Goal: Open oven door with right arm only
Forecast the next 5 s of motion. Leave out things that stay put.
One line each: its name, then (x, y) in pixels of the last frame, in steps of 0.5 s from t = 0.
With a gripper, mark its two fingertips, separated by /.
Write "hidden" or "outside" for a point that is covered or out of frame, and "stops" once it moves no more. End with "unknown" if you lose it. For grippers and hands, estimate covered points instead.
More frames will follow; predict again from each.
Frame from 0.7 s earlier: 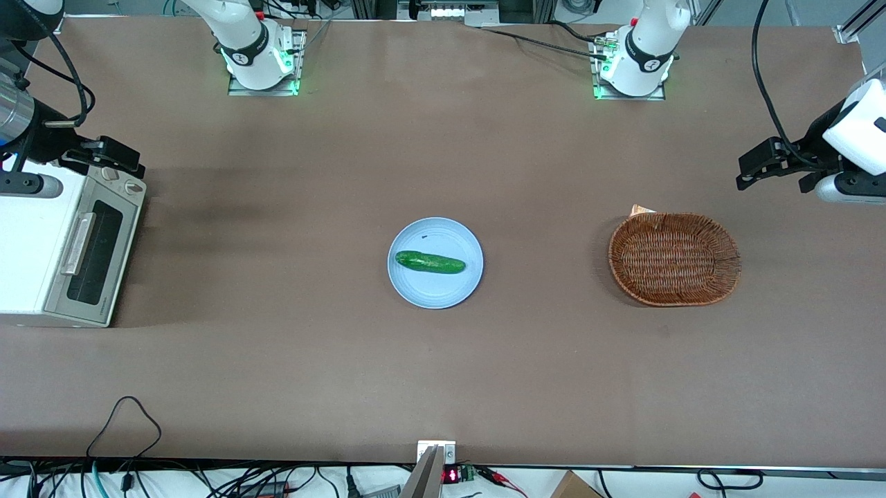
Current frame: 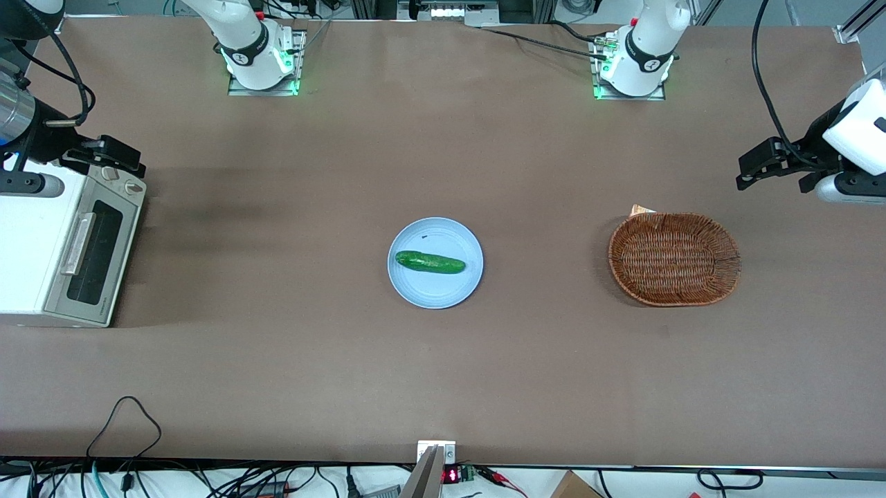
left gripper: (140, 155)/(144, 173) (140, 153)/(145, 171) (141, 151)/(145, 169) (133, 147)/(138, 168) (121, 141)/(125, 167) (102, 146)/(97, 166) (95, 178)/(90, 197) (88, 211)/(84, 227) (84, 237)/(80, 251) stops

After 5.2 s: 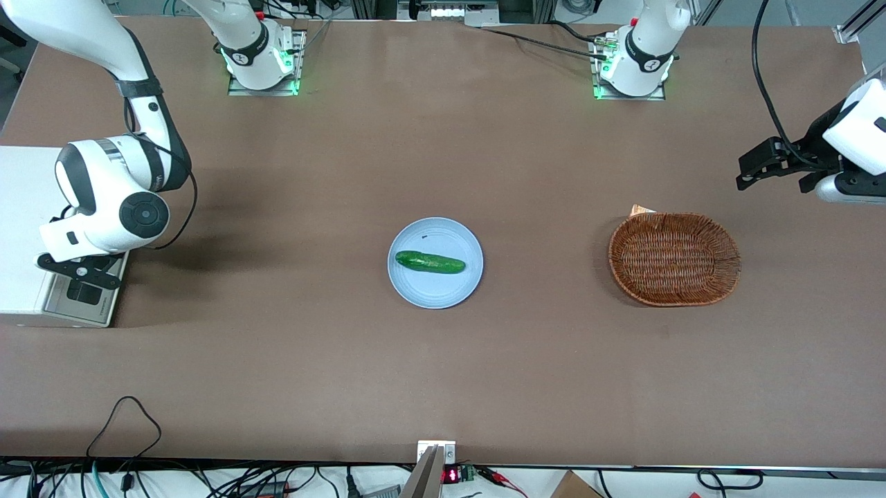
toaster oven door: (96, 253) (101, 253) (113, 254) (126, 255) (138, 258) (146, 261) (154, 264) stops
left gripper: (89, 239)/(84, 253) (97, 241)/(93, 254) (119, 242)/(115, 256) (141, 246)/(137, 259) (164, 251)/(160, 265) (175, 255)/(171, 269) (187, 259)/(183, 272) (212, 255)/(209, 267) (232, 248)/(228, 257) (170, 206)/(164, 217) (121, 158)/(127, 178)

